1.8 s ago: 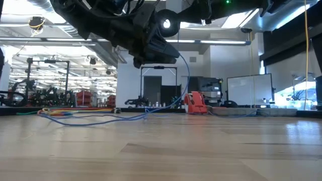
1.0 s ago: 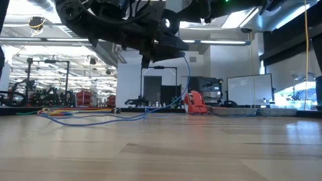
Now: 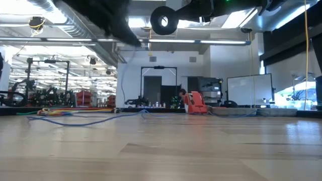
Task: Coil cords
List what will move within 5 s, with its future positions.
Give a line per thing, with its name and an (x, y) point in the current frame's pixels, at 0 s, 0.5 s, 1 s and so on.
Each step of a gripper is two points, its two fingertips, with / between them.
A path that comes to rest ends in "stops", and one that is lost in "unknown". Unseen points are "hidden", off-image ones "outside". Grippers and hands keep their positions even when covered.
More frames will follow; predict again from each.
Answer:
black spool: (165, 21) (159, 19) (160, 22) (162, 22) (163, 20) (162, 17) (162, 13) (161, 7) (163, 1) stops
blue cord: (112, 113) (101, 108) (104, 108) (104, 108) (109, 108) (119, 108) (121, 108) (116, 108) (112, 108) (114, 107) (116, 106)
robot's left gripper: (141, 46)/(141, 46) (145, 3)/(145, 2) (148, 5)/(148, 5) (145, 9)/(145, 9) outside (179, 6)/(179, 5) (179, 18)/(179, 18) (175, 5)/(175, 5) (169, 28)/(169, 28) (161, 44)/(162, 43) (151, 22)/(152, 19)
robot's right gripper: (171, 17)/(171, 17) (168, 23)/(168, 23) (168, 25)/(168, 25) (171, 28)/(171, 28) (171, 25)/(171, 25) (171, 24)/(171, 24) (169, 18)/(169, 18) (165, 8)/(165, 8) (165, 0)/(165, 0) (168, 1)/(168, 1) (168, 2)/(168, 2)

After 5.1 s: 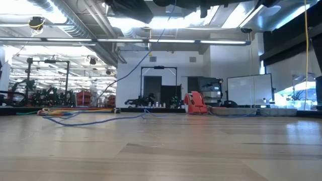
black spool: (164, 0) (164, 0) (164, 0) (164, 0) (164, 0) (164, 0) (164, 0) (162, 0) (161, 1) (159, 6) (160, 12)
blue cord: (116, 106) (118, 106) (119, 106) (119, 106) (118, 106) (118, 106) (118, 106) (111, 107) (105, 108) (99, 108) (109, 108)
robot's left gripper: (150, 21)/(152, 18) (164, 20)/(167, 17) (169, 26)/(171, 22) (170, 28)/(172, 23) (168, 29)/(171, 25) (167, 29)/(170, 26) (170, 32)/(170, 32) (151, 40)/(151, 40) (132, 31)/(132, 31) outside outside
robot's right gripper: (168, 2)/(168, 2) (168, 2)/(168, 2) (168, 4)/(168, 4) (168, 4)/(168, 4) (168, 4)/(168, 4) (168, 4)/(168, 4) (168, 3)/(168, 3) (167, 2)/(167, 2) (167, 1)/(167, 2) (165, 17)/(165, 17) (168, 21)/(168, 21)

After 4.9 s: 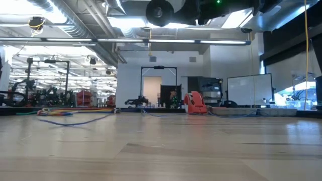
black spool: (159, 12) (160, 11) (158, 8) (158, 8) (159, 8) (159, 8) (159, 7) (158, 7) (155, 1) (154, 21) (145, 29)
blue cord: (103, 108) (133, 107) (133, 107) (133, 107) (133, 107) (133, 107) (133, 107) (133, 107) (115, 107) (96, 106) (107, 106)
robot's left gripper: outside outside (155, 29)/(156, 27) (151, 46)/(153, 45) (166, 54)/(168, 53) (162, 58)/(163, 57) (159, 59)/(160, 58) (160, 59)/(160, 59) (138, 35)/(138, 35) (132, 1)/(132, 1) (159, 15)/(159, 15)
robot's right gripper: (167, 21)/(167, 21) (167, 21)/(167, 21) (166, 18)/(166, 18) (166, 17)/(166, 17) (166, 17)/(166, 17) (166, 18)/(166, 18) (166, 18)/(166, 18) (165, 16)/(165, 16) (162, 7)/(162, 7) (162, 29)/(162, 29) (155, 35)/(155, 35)

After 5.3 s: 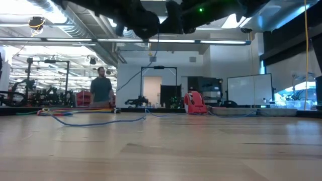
black spool: (146, 25) (148, 11) hidden hidden hidden (160, 16) (156, 12) hidden hidden hidden hidden
blue cord: (113, 103) (112, 103) (98, 101) (103, 100) (107, 99) (110, 97) (111, 96) (129, 97) (161, 97) (194, 97) (208, 98)
robot's left gripper: (159, 26)/(159, 26) (158, 26)/(158, 25) (159, 34)/(159, 33) (153, 44)/(153, 44) (132, 6)/(132, 5) outside (165, 5)/(165, 5) (165, 16)/(165, 16) (164, 24)/(164, 24) (154, 23)/(154, 23) (177, 4)/outside
robot's right gripper: (154, 29)/(154, 29) (154, 16)/(154, 16) outside outside (175, 10)/(175, 10) (167, 29)/(167, 29) (163, 19)/(163, 19) outside outside outside outside

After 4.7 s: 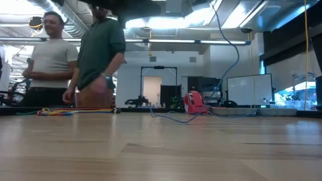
black spool: hidden hidden hidden hidden hidden (174, 0) (166, 5) (159, 9) (158, 11) (159, 9) (156, 4)
blue cord: (208, 99) (208, 97) (207, 97) (216, 103) (201, 96) (190, 96) (190, 94) (190, 93) (197, 95) (187, 95) (171, 92)
robot's left gripper: (160, 11)/(160, 11) (189, 2)/outside outside (191, 19)/(191, 19) (168, 24)/(168, 24) (151, 11)/(151, 11) outside outside (172, 9)/(172, 9) (169, 9)/(171, 6) (151, 2)/outside
robot's right gripper: outside outside outside outside outside outside (174, 23)/(174, 23) (165, 25)/(165, 25) (163, 23)/(163, 23) (163, 21)/(163, 21) (162, 15)/(162, 15)

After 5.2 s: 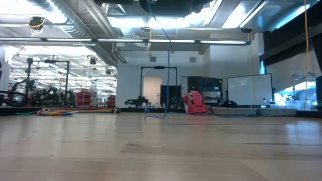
black spool: (154, 2) (152, 0) (152, 0) (150, 0) (148, 0) (146, 0) (152, 4) (157, 7) (162, 11) stops
blue cord: (167, 90) (166, 90) (171, 90) (170, 90) (168, 90) (167, 90) (161, 90) (155, 90) (149, 90) (146, 90) (156, 92)
robot's left gripper: (134, 2)/outside outside outside outside outside outside outside (148, 4)/(150, 0) (148, 19)/(151, 15) (152, 15)/(153, 15) outside
robot's right gripper: (159, 14)/(159, 14) (155, 10)/(155, 10) (155, 12)/(156, 12) outside outside outside outside outside (170, 7)/(170, 7) (170, 6)/(170, 6) (165, 9)/(165, 9)

